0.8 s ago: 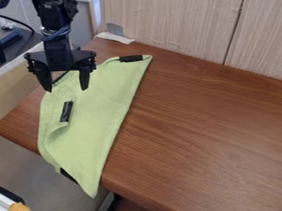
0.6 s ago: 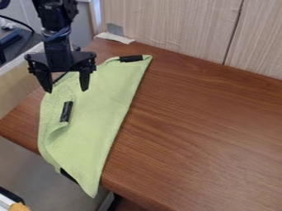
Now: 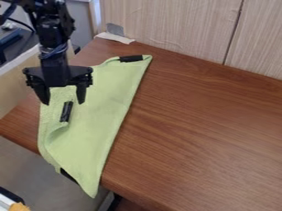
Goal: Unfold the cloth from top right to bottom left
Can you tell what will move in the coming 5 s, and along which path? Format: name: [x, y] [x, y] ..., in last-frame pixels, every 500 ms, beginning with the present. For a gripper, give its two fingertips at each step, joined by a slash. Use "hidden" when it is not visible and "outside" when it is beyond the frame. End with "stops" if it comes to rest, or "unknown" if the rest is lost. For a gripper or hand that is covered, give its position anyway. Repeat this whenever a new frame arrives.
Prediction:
green cloth with black tabs: [88, 116] [88, 116] [86, 115] [85, 114] [85, 115] [89, 111] [98, 118] [106, 122] [109, 122] [115, 120] [119, 119]
black robot gripper: [47, 105]/[81, 104] [48, 116]/[79, 116] [57, 118]/[75, 118] [63, 118]/[71, 118] [64, 111]/[70, 111] [94, 87]/[101, 86] [140, 92]/[147, 92] [169, 114]/[176, 115] [167, 122]/[185, 123] [159, 110]/[187, 113] [155, 103]/[188, 107]

